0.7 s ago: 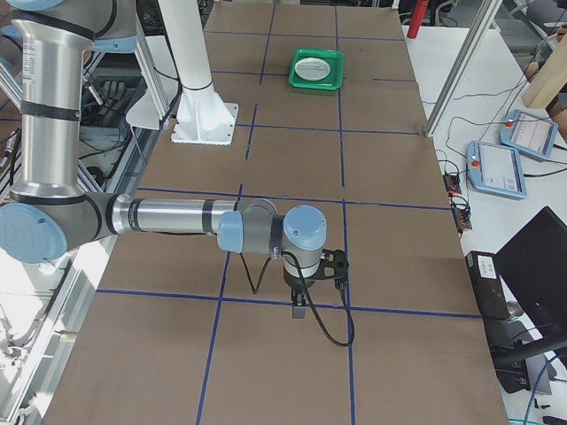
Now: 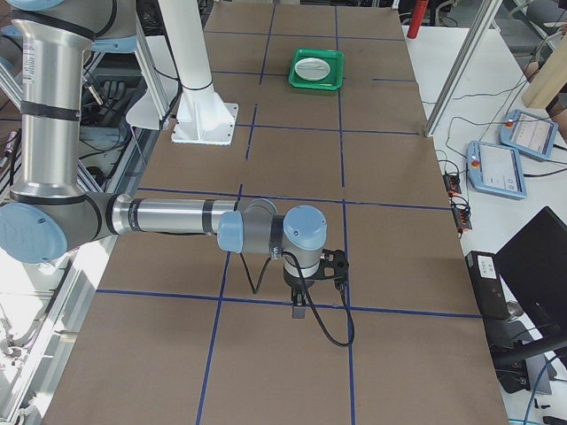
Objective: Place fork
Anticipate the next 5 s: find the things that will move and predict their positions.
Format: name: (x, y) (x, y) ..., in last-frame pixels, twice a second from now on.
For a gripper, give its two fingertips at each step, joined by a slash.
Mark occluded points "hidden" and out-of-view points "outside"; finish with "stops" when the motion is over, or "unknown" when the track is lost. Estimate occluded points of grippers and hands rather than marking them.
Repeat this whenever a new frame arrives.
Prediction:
right gripper: outside outside (325, 33)/(325, 30) (321, 51)/(321, 47) (317, 67)/(317, 64) (318, 71)/(318, 67) (319, 71)/(319, 69) (319, 71)/(319, 69) (320, 68)/(320, 66) (321, 64)/(321, 62) (322, 59)/(322, 57)

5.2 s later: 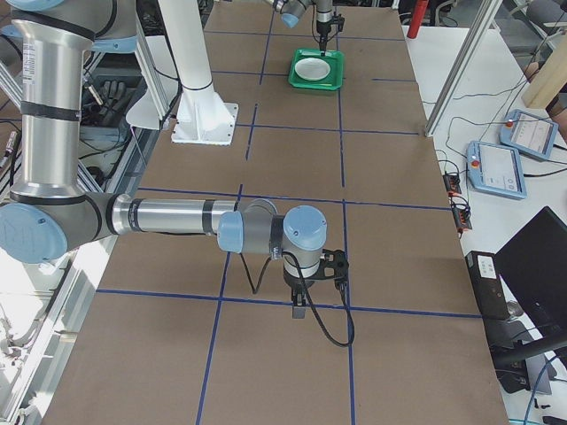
right gripper: (322, 56)/(322, 54) (323, 55)/(323, 52) (327, 47)/(327, 44) (332, 21)/(332, 18) outside outside outside outside outside outside outside

